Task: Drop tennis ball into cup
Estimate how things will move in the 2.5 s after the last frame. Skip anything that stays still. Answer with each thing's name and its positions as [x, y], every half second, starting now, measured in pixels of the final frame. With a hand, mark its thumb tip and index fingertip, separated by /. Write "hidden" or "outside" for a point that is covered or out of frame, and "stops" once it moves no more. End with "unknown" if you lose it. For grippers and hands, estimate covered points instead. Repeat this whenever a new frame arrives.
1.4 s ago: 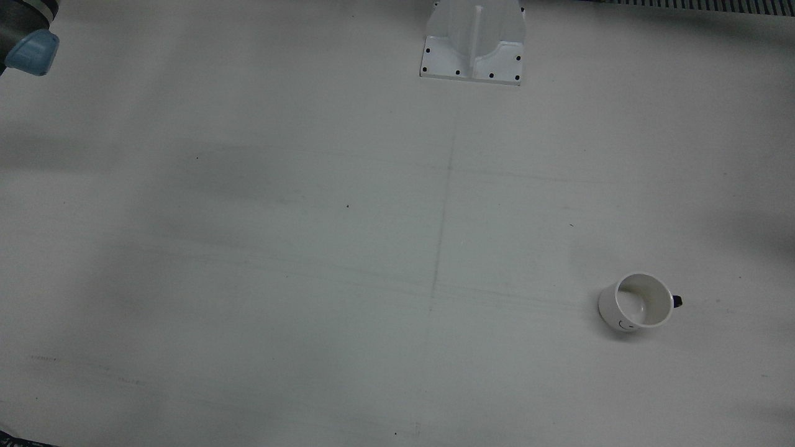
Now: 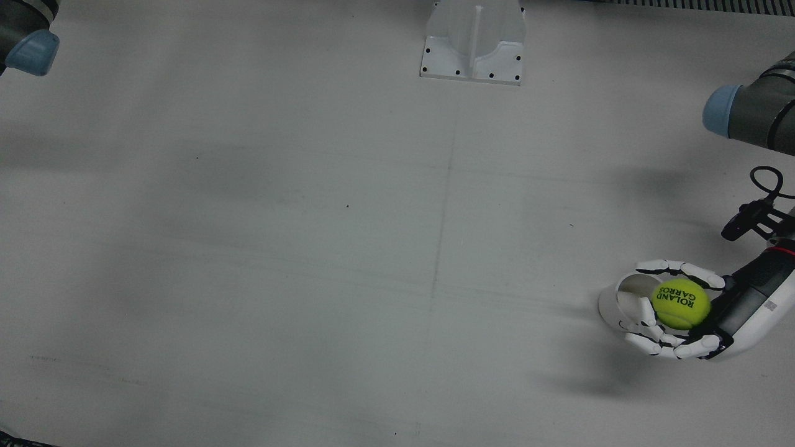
yellow tennis ball: [681, 304] [663, 305] [645, 305] [633, 306] stops
robot hand: [637, 268]/[643, 299] [636, 268]/[627, 306] [635, 267]/[611, 312] [634, 267]/[599, 317] outside outside

